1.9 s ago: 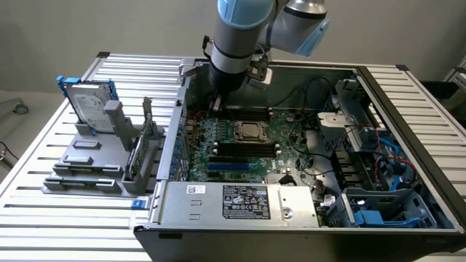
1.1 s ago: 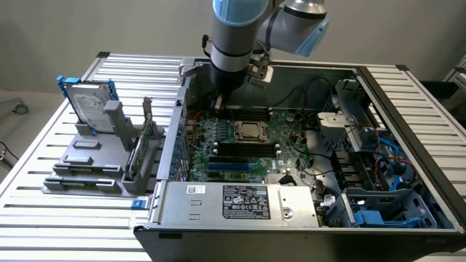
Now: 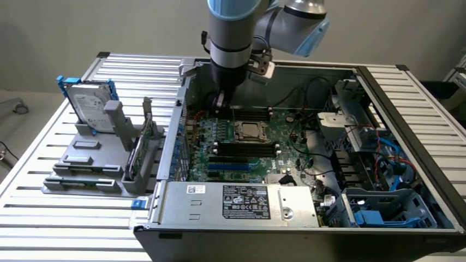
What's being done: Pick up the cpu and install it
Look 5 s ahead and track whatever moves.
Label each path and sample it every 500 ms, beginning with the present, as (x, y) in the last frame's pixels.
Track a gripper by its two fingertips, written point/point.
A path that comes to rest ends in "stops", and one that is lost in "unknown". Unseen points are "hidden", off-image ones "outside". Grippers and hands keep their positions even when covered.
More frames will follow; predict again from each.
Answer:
thin metal CPU socket lever: (234, 114) (235, 113) (237, 113) (241, 113) (245, 114) stops
gripper: (227, 107)/(227, 107) (229, 108)/(229, 107) (231, 108)/(231, 108) (233, 109)/(233, 108) (234, 110)/(234, 109) (235, 111)/(236, 110) (237, 111)/(237, 111) (238, 111)/(238, 111) (238, 112)/(238, 112) stops

